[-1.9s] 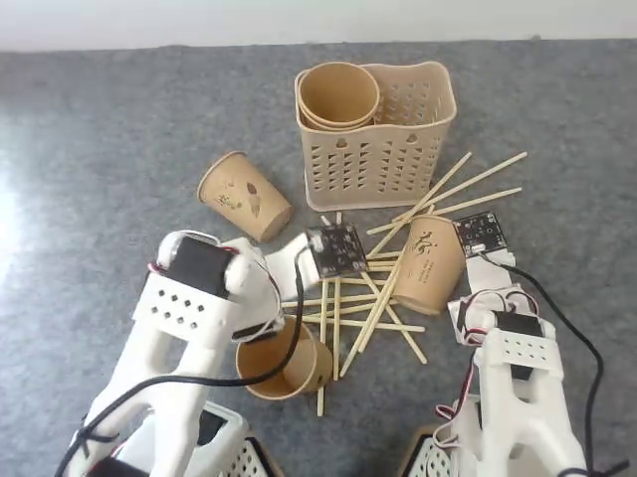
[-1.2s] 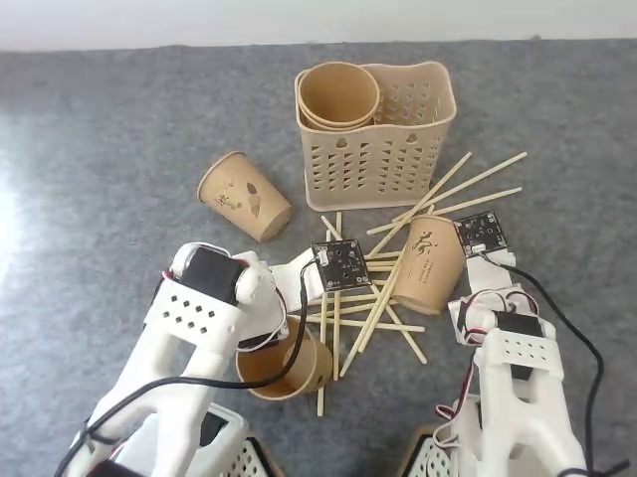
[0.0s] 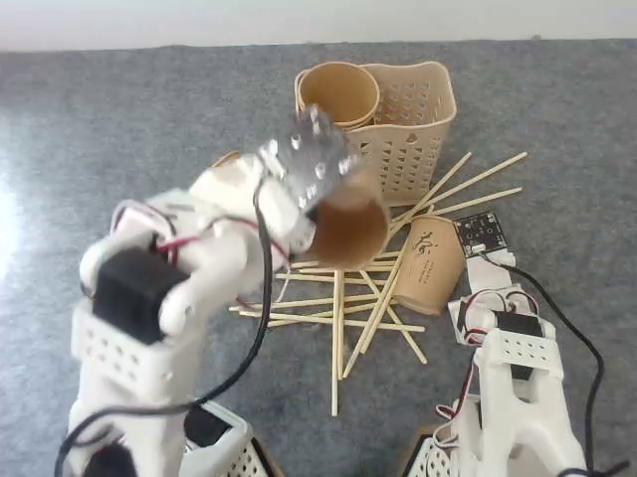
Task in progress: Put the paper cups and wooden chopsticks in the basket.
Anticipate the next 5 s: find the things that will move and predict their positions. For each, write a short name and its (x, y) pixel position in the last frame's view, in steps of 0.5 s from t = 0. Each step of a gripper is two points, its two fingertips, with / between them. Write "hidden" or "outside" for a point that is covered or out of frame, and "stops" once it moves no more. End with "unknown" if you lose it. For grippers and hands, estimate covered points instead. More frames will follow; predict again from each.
brown paper cup: (346, 219) (377, 107) (341, 94) (346, 99) (339, 100) stops
brown paper cup: (245, 197) (245, 197) (245, 197) (245, 197) (245, 197) (245, 197) (245, 197) (245, 197) (252, 202) (283, 212) (302, 216)
left gripper: (307, 207)/(315, 217) (336, 87)/(345, 95) (309, 78)/(317, 84) (315, 85)/(323, 92) (304, 72)/(358, 85) (157, 70)/(228, 78) (163, 105)/(218, 112) (169, 141)/(209, 147) (194, 149)/(232, 168) (254, 171)/(285, 195) (261, 184)/(292, 210)

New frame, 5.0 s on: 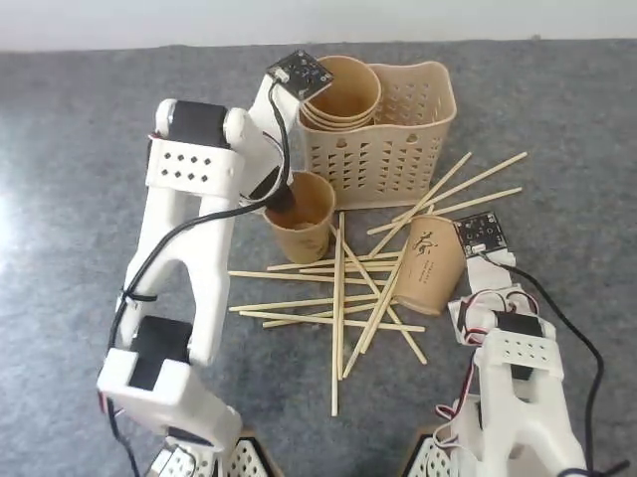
brown paper cup: (302, 216) (306, 217) (310, 218) (299, 230) (288, 196) (322, 161) (363, 106) (377, 69) (362, 74) (368, 72) (369, 70)
left gripper: (261, 184)/(292, 210) (268, 193)/(294, 216) (275, 202)/(297, 223) (278, 201)/(288, 213) (264, 174)/(273, 183) (287, 137)/(297, 146) (327, 84)/(337, 93) (343, 55)/(352, 63) (331, 61)/(341, 68) (322, 60)/(369, 74) (316, 60)/(371, 76)

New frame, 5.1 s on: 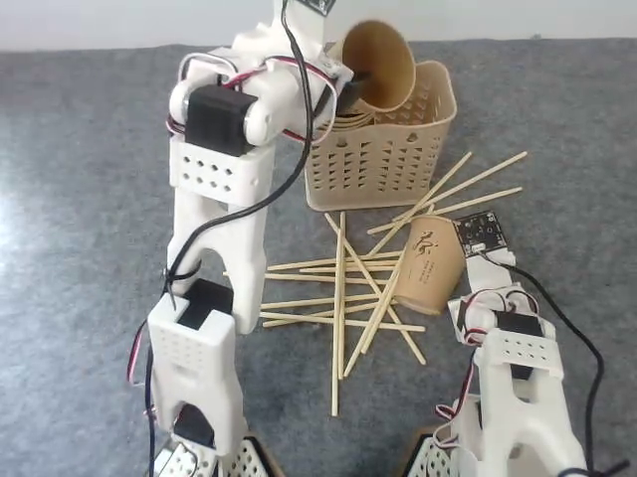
brown paper cup: (368, 70) (349, 85) (341, 92) stops
left gripper: (315, 60)/(370, 76) (288, 42)/(345, 52) (283, 41)/(339, 51) (294, 53)/(346, 65) (292, 58)/(345, 77) (232, 71)/(298, 103) (163, 194)/(229, 209) (137, 241)/(195, 236) (177, 260)/(229, 258) (201, 273)/(250, 278) (199, 273)/(247, 277)
right gripper: (472, 296)/(482, 294) (470, 298)/(480, 296) (469, 299)/(479, 296) (469, 299)/(479, 296) (469, 299)/(479, 296) (469, 299)/(479, 296) (469, 299)/(479, 296) (469, 299)/(479, 296) (469, 299)/(479, 296) (469, 299)/(479, 296) (482, 269)/(490, 263)

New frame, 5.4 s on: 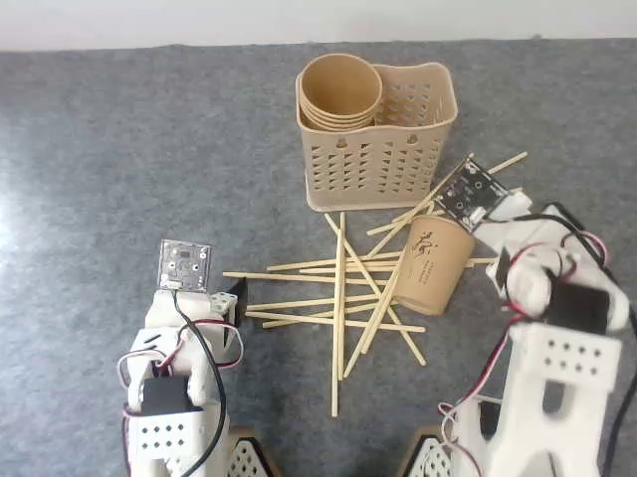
brown paper cup: (433, 263) (433, 263) (433, 263) (433, 263) (429, 265) (428, 269) (444, 286) (458, 303) (457, 308) stops
right gripper: (492, 244)/(500, 236) (524, 207)/(530, 200) (500, 224)/(503, 215) (481, 225)/(483, 215) (472, 227)/(474, 217) (466, 229)/(468, 219) (468, 238)/(469, 223) (463, 247)/(467, 202) (444, 242)/(447, 204) (441, 234)/(444, 208) (441, 225)/(443, 206)

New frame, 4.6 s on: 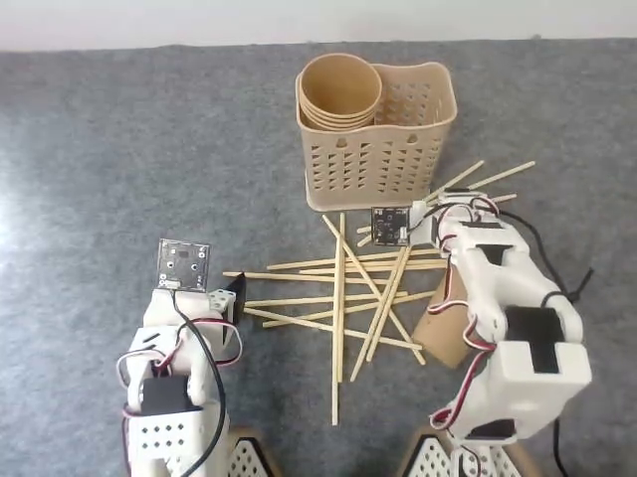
wooden chopstick: (437, 214) (436, 210) (436, 207) (437, 198) (424, 207) (430, 158) (441, 95) (435, 60) (425, 107) (421, 131) (420, 131)
wooden chopstick: (420, 204) (420, 201) (419, 199) (411, 185) (423, 204) (427, 210) stops
right gripper: (441, 233)/(443, 209) (441, 223)/(443, 206) (442, 213)/(443, 202) (450, 204)/(451, 195) (442, 214)/(445, 205) (439, 150)/(445, 144) (437, 68)/(446, 66) (430, 16)/(441, 17) (424, 34)/(451, 35) (426, 82)/(455, 77) (435, 145)/(453, 131)

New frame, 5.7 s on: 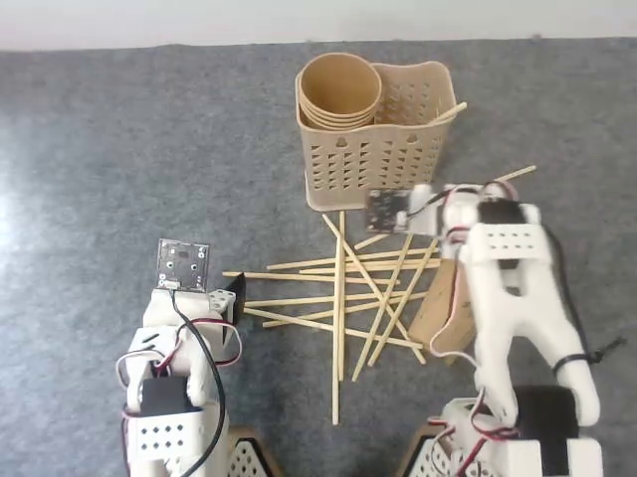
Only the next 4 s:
wooden chopstick: (428, 215) (428, 215) (427, 213) (427, 213) (423, 210) (417, 189) (432, 144) (455, 79) (461, 40)
right gripper: (448, 235)/(450, 207) (429, 241)/(431, 211) (418, 240)/(419, 210) (418, 230)/(418, 208) (415, 216)/(415, 206) (412, 193)/(414, 184) (421, 131)/(429, 124) (436, 41)/(449, 38) (436, 0)/(452, 0)

